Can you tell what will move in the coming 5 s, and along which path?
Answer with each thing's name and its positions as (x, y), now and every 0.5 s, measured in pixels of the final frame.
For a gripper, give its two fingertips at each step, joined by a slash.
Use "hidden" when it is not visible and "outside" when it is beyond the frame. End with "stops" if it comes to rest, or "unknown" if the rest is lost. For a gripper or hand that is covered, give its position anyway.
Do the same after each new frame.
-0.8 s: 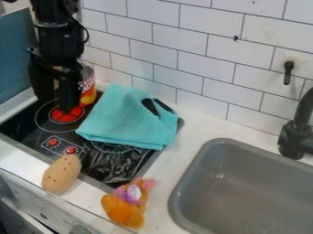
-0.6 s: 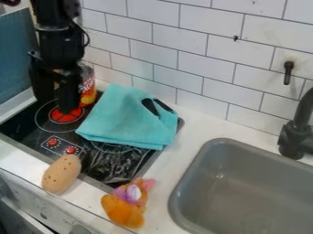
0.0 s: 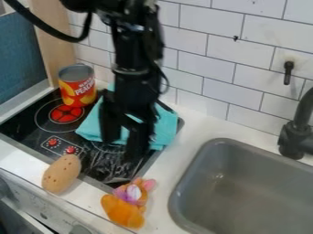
orange plush toy: (127, 203) (127, 203) (128, 204) (124, 204) (112, 184) (57, 145) (6, 125) (1, 113) (1, 103) (5, 113) (9, 121)
black robot gripper: (108, 142)/(130, 162) (116, 166)/(140, 188) (116, 181)/(140, 202) (115, 190)/(135, 209) (106, 172)/(123, 190) (49, 132)/(69, 148) (0, 114)/(12, 127) (0, 103)/(2, 113) (0, 93)/(4, 103) (1, 105)/(14, 116) (1, 107)/(24, 118)

